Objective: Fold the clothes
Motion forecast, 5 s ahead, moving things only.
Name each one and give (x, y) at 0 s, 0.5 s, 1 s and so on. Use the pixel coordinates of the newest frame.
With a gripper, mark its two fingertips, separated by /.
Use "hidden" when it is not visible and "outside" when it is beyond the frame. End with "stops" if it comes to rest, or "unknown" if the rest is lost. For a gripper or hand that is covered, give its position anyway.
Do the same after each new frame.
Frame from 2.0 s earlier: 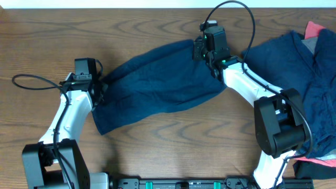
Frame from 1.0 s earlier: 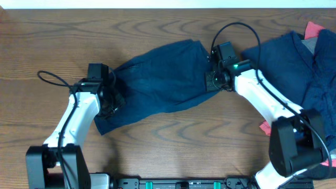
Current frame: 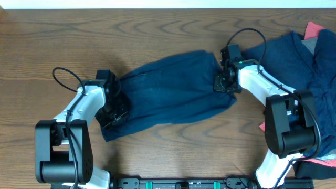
navy blue shorts: (167, 93) (168, 95) (169, 97) (169, 98) (168, 101) (167, 103) (167, 103) (170, 99) (171, 93) (163, 94) (161, 94)
robot's left gripper: (114, 127)/(125, 120) (104, 97)/(122, 88) (99, 95)/(115, 84) (107, 92)/(112, 88) (110, 97)/(111, 96) (111, 108)/(112, 108) (111, 108)/(112, 108) (111, 109)/(112, 108) (112, 110)/(112, 110) (112, 112)/(112, 112) (111, 108)/(112, 107)
robot's right gripper: (222, 90)/(222, 90) (213, 73)/(229, 75) (208, 61)/(223, 65) (210, 60)/(225, 65) (205, 60)/(218, 66) (201, 55)/(213, 60) (201, 60)/(206, 62) (205, 55)/(205, 55) (204, 32)/(204, 32) (188, 33)/(188, 33) (186, 43)/(197, 41)

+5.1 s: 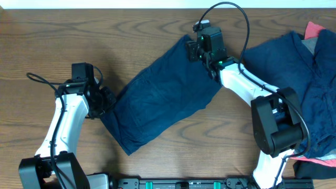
navy blue shorts: (161, 94) (162, 94) (165, 95) (175, 98) (180, 99) (182, 99) (174, 97) (158, 95) (155, 98) (155, 101) (162, 101)
robot's left gripper: (110, 107)/(113, 104) (105, 123)/(119, 113) (100, 125)/(118, 111) (107, 131)/(125, 115) (114, 125)/(133, 112) (125, 122)/(127, 121) (118, 115)/(119, 114) (109, 97)/(110, 96) (116, 89)/(116, 88) (118, 88)/(118, 88) (127, 83)/(128, 83)
robot's right gripper: (185, 43)/(201, 40) (200, 55)/(212, 53) (201, 81)/(213, 80) (219, 98)/(229, 99) (219, 98)/(229, 99) (219, 97)/(229, 98) (210, 80)/(211, 80) (168, 101)/(168, 101) (138, 124)/(138, 124) (169, 101)/(170, 100) (207, 103)/(208, 103)

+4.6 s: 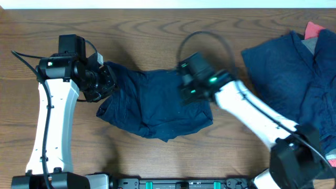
navy blue shorts: (156, 102) (164, 101) (172, 101) (175, 102) (177, 102) (177, 101) (177, 103) (183, 106) (190, 105) (191, 106) (177, 95)
robot's left gripper: (118, 88)/(118, 88) (133, 81)/(133, 81) (168, 81)/(168, 81) (191, 89)/(194, 89) (163, 72)/(179, 69) (148, 75)/(163, 72) (143, 105)/(157, 102) (147, 124)/(165, 119) (148, 89)/(170, 86) (157, 94)/(177, 93) (174, 98)/(175, 98)
robot's right gripper: (184, 94)/(186, 93) (207, 106)/(208, 106) (205, 108)/(206, 108) (202, 110)/(204, 109) (217, 109)/(222, 109) (203, 92)/(208, 91) (191, 130)/(195, 129) (209, 95)/(217, 95) (210, 90)/(219, 90) (212, 94)/(222, 94) (213, 96)/(223, 97)

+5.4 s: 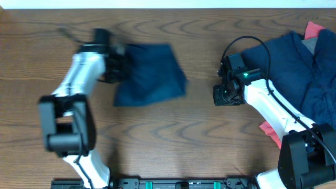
navy blue shorts: (149, 75) (101, 78) (68, 82) stops
robot's left gripper: (123, 74)/(123, 74) (52, 86)/(53, 85) (56, 108)/(64, 87) (70, 93)/(83, 73) (126, 95)/(150, 91) (118, 118)/(145, 117) (107, 109)/(135, 109) (100, 114)/(128, 114) stops
robot's right gripper: (216, 100)/(225, 100) (217, 101)/(226, 101) (217, 101)/(227, 101) (207, 98)/(228, 99) (213, 97)/(236, 102) (226, 115)/(250, 123) (236, 103)/(262, 107) (241, 106)/(269, 111) (241, 106)/(269, 111) (242, 107)/(271, 108) (236, 107)/(263, 103)

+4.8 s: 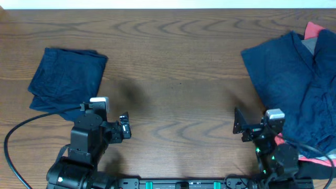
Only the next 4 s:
robot's left gripper: (99, 115)/(127, 114) (99, 115)/(127, 114) (99, 115)/(127, 114) (99, 115)/(127, 114) (93, 120)/(122, 117) (90, 125)/(116, 119) (89, 108)/(115, 104) (91, 108)/(118, 106) (91, 108)/(118, 106)

